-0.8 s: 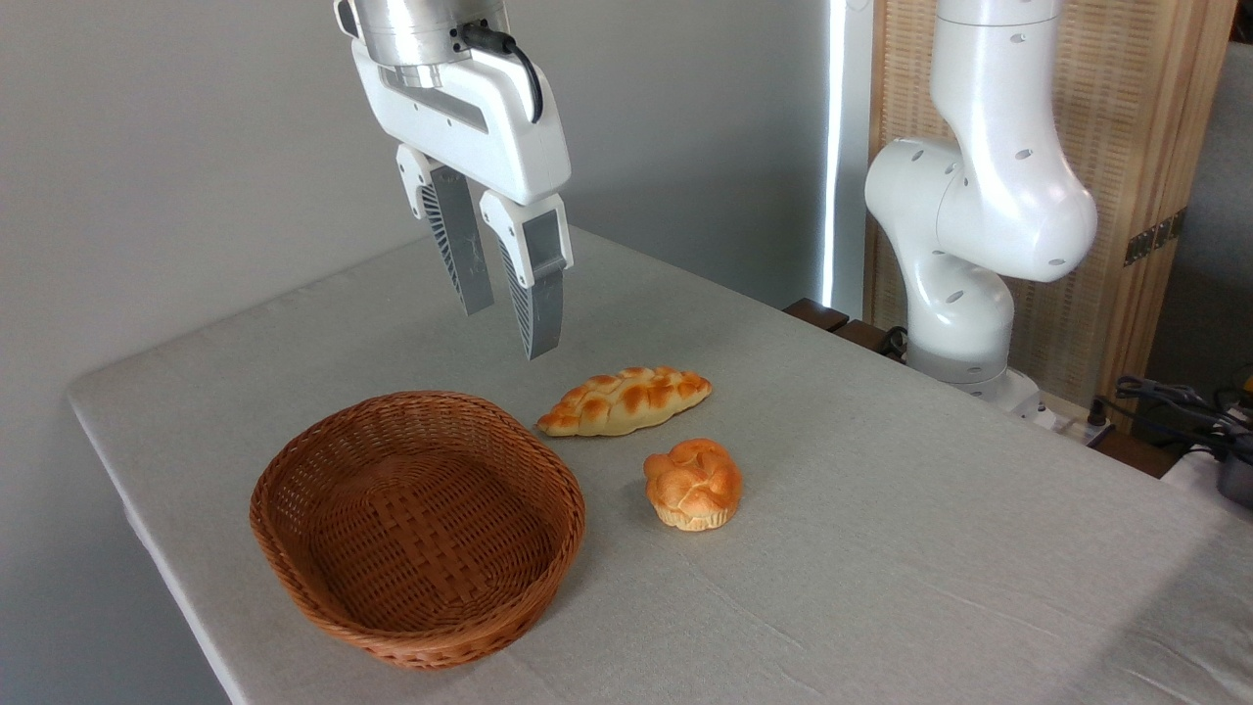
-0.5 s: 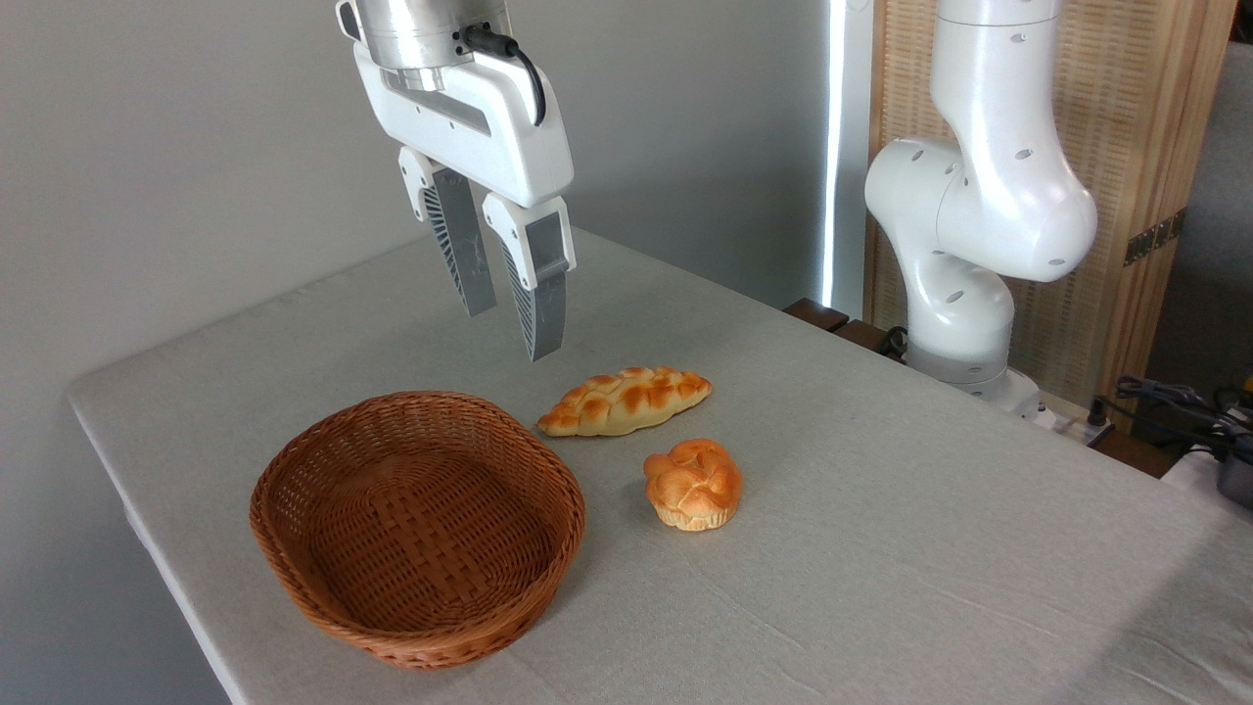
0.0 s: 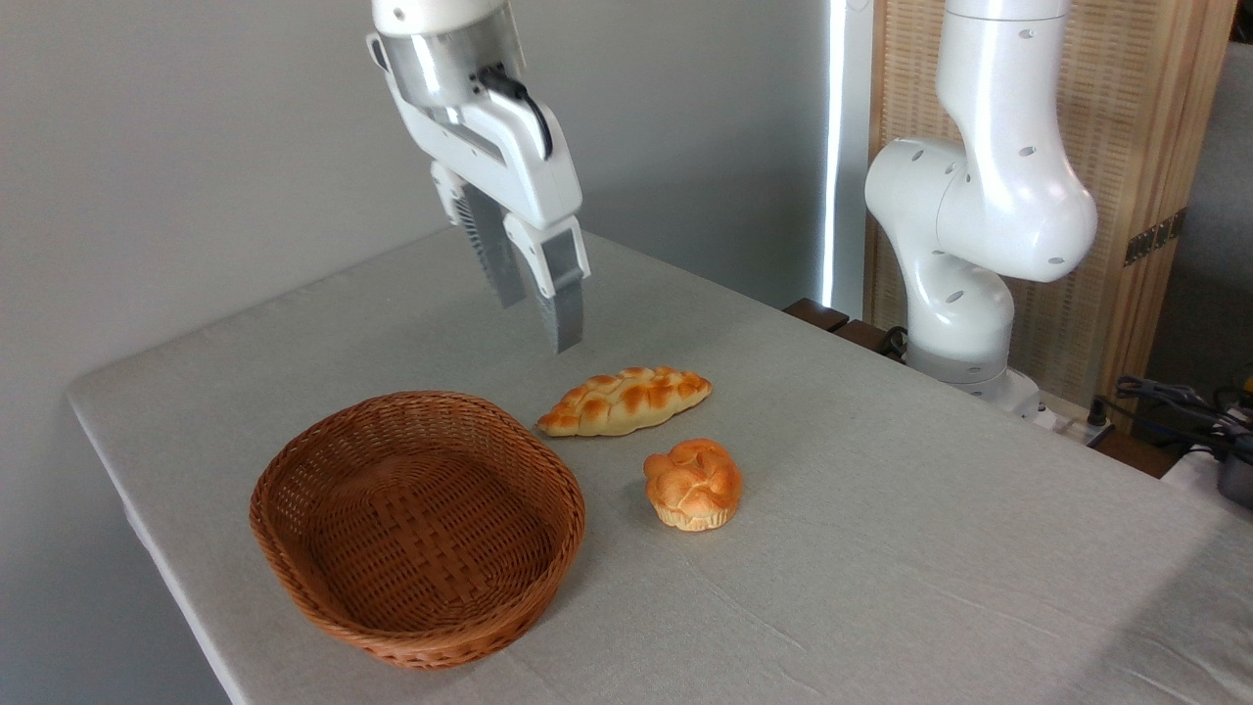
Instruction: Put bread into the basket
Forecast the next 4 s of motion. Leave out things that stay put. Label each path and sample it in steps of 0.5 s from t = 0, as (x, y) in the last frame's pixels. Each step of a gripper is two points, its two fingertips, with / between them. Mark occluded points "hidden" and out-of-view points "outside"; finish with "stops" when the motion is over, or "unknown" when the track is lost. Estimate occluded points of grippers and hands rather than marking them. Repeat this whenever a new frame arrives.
long braided bread loaf: (624, 401) (624, 401) (624, 401) (623, 400) (586, 358) (450, 378) (376, 430) (376, 465) (376, 479)
robot gripper: (568, 349)/(513, 302) (605, 383)/(560, 339) (633, 413)/(597, 370) (626, 409)/(601, 380) (589, 360)/(571, 340) (461, 377)/(446, 356) (390, 431)/(378, 407) (393, 455)/(371, 413) (448, 389)/(408, 339)

